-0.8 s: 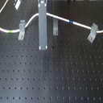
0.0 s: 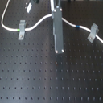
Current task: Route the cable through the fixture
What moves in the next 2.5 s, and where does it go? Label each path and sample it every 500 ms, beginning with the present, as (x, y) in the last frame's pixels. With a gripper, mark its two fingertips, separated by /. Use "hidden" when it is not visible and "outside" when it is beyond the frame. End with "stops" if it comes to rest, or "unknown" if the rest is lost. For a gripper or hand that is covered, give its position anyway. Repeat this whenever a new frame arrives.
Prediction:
white cable with colored bands: (47, 17) (46, 17) (46, 17) (46, 19) (46, 20) (46, 20)
robot gripper: (56, 17)/(55, 15) (55, 17)/(55, 15) (52, 17)/(52, 14) (50, 19)/(50, 17) (50, 20)/(50, 18) (50, 21)/(50, 19)

